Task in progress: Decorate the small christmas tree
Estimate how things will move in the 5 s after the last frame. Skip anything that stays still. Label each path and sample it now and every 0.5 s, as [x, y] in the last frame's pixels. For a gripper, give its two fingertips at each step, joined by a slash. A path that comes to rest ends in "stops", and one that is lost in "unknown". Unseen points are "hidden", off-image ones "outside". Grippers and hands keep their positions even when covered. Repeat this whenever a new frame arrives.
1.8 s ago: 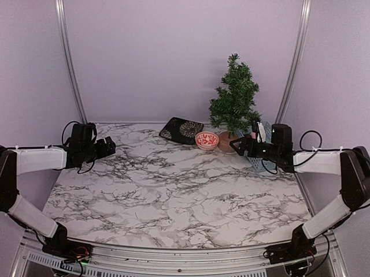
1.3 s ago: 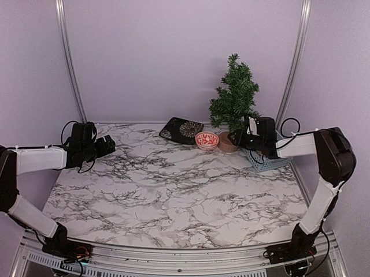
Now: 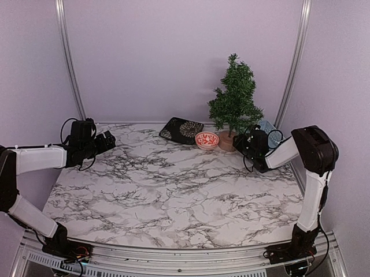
small green christmas tree: [234, 105] [234, 105] [234, 105] [235, 105] [236, 105] [236, 105] [236, 105] [234, 106] [232, 107] [230, 112] [217, 124]
red and white patterned bowl: [207, 140] [207, 140] [207, 140] [207, 140] [207, 140] [207, 140] [207, 140] [206, 140] [205, 141] [201, 144] [195, 148]
light blue plastic basket: [265, 145] [266, 144] [266, 144] [266, 144] [267, 144] [267, 143] [270, 141] [272, 140] stops
robot's right gripper: [235, 137]/[241, 143] [236, 135]/[242, 141] [236, 138]/[241, 145] [236, 141]/[240, 145] [238, 146]/[242, 151] [239, 132]/[244, 138] [236, 131]/[241, 137] [234, 132]/[237, 136] [232, 136]/[235, 138] [231, 144]/[233, 146] [217, 158]/[220, 160]

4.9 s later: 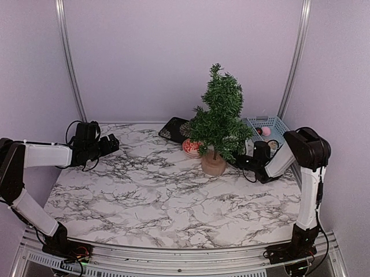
small green christmas tree: [220, 121] [205, 130] [195, 133] [188, 133] [167, 132] [164, 132] stops
thin wire string lights: [275, 144] [275, 144] [275, 144] [275, 144] hidden [275, 144] [275, 144] [275, 144] [275, 144] [276, 127] [277, 105]
robot's left gripper: [101, 150]/[118, 142] [108, 163]/[125, 156] [112, 168]/[129, 163] [114, 166]/[130, 162] [118, 175]/[131, 171] [120, 175]/[132, 170] [116, 165]/[129, 159] [116, 165]/[129, 159] [117, 164]/[129, 158] [115, 159]/[128, 153] [113, 152]/[125, 146]
robot's right gripper: [221, 155]/[223, 157] [202, 167]/[205, 169] [214, 169]/[218, 172] [202, 178]/[205, 181] [180, 172]/[182, 175] [198, 158]/[201, 161] [251, 117]/[257, 119] [268, 135]/[276, 136] [269, 144]/[274, 145] [281, 119]/[281, 119] [291, 65]/[291, 65]

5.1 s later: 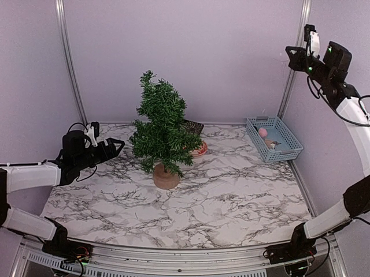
thin wire string lights: [277, 98] [261, 86] [260, 122] [251, 140] [239, 151] [237, 156] [238, 157] [237, 157] [237, 157] [228, 154] [216, 149]
robot's left gripper: [112, 149]/[124, 143] [108, 143]/[120, 137] [100, 134]/[112, 132] [110, 118]/[118, 124] [156, 145]/[163, 165] [161, 141]/[170, 162] [181, 121]/[192, 140] [191, 124]/[198, 139] [196, 124]/[199, 130] [201, 124]/[201, 124] [191, 104]/[191, 104]
robot's right gripper: [286, 49]/[286, 49] [288, 25]/[288, 25] [263, 81]/[263, 81] [258, 100]/[258, 100] [240, 119]/[240, 119] [242, 131]/[242, 131] [245, 131]/[245, 131] [246, 134]/[246, 134] [246, 135]/[246, 135] [243, 138]/[243, 137] [241, 155]/[235, 128]

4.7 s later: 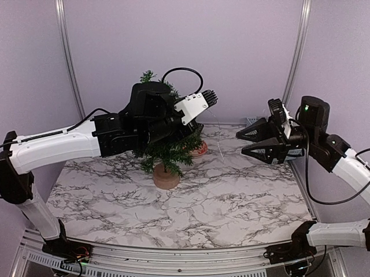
thin wire string lights: [220, 152] [212, 146] [207, 143] [206, 137] [194, 124] [188, 118] [189, 126] [190, 133] [191, 137] stops
robot's left gripper: [197, 111]/[197, 112] [189, 101]/[189, 101] [185, 94]/[185, 94] [175, 87]/[175, 87] [142, 79]/[142, 79] [132, 74]/[132, 74] [133, 77]/[134, 77] [135, 94]/[135, 94] [138, 106]/[138, 106] [140, 111]/[140, 111] [138, 112]/[139, 112]
robot's right gripper: [242, 151]/[237, 136] [235, 144]/[233, 123] [210, 149]/[207, 138] [200, 141]/[200, 141] [196, 89]/[196, 89] [186, 79]/[186, 79] [181, 82]/[181, 82] [181, 94]/[181, 94] [182, 97]/[182, 97] [184, 100]/[185, 99] [197, 98]/[205, 96]

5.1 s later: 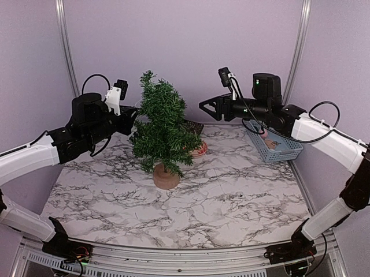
thin wire string lights: [191, 139] [191, 139] [191, 141] [191, 141] [191, 141] [191, 141] [191, 141] [191, 141] [188, 141] [180, 146] [177, 156]
robot's left gripper: [134, 109]/[138, 111] [134, 108]/[136, 109] [139, 119]/[139, 119] [141, 123]/[141, 123] [130, 119]/[139, 122] [122, 122]/[136, 127] [125, 130]/[137, 137] [126, 129]/[138, 138] [134, 135]/[146, 148] [167, 159]/[173, 179] [168, 159]/[173, 181]
robot's right gripper: [200, 105]/[209, 102] [207, 135]/[216, 130] [207, 134]/[215, 129] [206, 134]/[214, 129] [206, 134]/[214, 129] [220, 159]/[229, 153] [218, 193]/[226, 185] [220, 193]/[226, 189] [214, 189]/[214, 189] [195, 208]/[195, 208] [184, 228]/[184, 228]

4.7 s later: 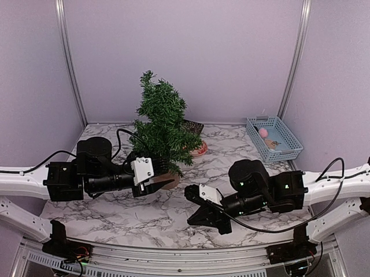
thin wire string lights: [178, 153] [175, 159] [173, 164] [172, 165] [177, 165] [180, 171] [182, 172] [183, 172] [183, 171] [184, 149] [177, 128]
robot's left gripper: [169, 160]/[173, 180] [168, 158]/[173, 180] [170, 160]/[175, 183] [171, 163]/[176, 187] [163, 155]/[172, 179] [163, 149]/[172, 169] [171, 144]/[179, 163] [154, 142]/[164, 161] [171, 158]/[174, 166] [159, 165]/[159, 165] [138, 144]/[138, 144]
robot's right gripper: [189, 223]/[189, 223] [178, 235]/[178, 235] [170, 246]/[170, 246] [170, 247]/[170, 247] [186, 242]/[186, 242] [191, 259]/[191, 259] [202, 256]/[202, 256] [198, 257]/[198, 257] [197, 253]/[197, 253] [198, 204]/[198, 204] [190, 132]/[190, 132]

